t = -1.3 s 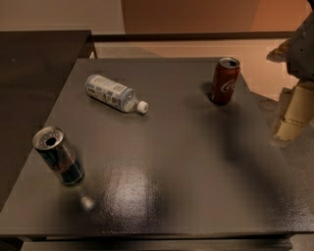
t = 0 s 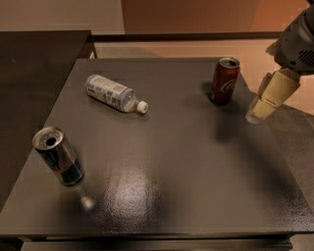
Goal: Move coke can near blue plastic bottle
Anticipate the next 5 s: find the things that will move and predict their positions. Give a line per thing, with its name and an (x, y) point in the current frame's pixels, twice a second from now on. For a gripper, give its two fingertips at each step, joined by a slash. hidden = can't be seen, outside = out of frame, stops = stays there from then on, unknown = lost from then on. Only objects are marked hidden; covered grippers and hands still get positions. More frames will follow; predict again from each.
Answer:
red coke can: (225, 81) (225, 81) (225, 81) (225, 81) (225, 81) (224, 80) (224, 79) (206, 73) (184, 71) (163, 79) (153, 84)
robot gripper: (251, 119)/(267, 51) (242, 107)/(264, 48) (233, 95)/(261, 45) (223, 95)/(252, 50) (215, 95)/(245, 56) (213, 89)/(230, 62) (216, 80)/(222, 70) (200, 73)/(205, 63) (178, 72)/(183, 61) (157, 81)/(162, 69) (147, 86)/(153, 74)

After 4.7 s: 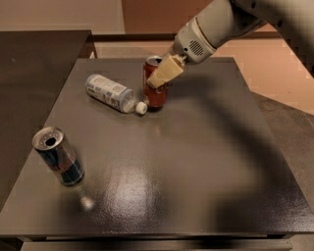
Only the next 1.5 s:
red coke can: (156, 82) (152, 86) (149, 89) (147, 92)
robot gripper: (150, 83)/(156, 72) (146, 88)/(152, 76) (143, 93)/(149, 80) (141, 96)/(146, 82)

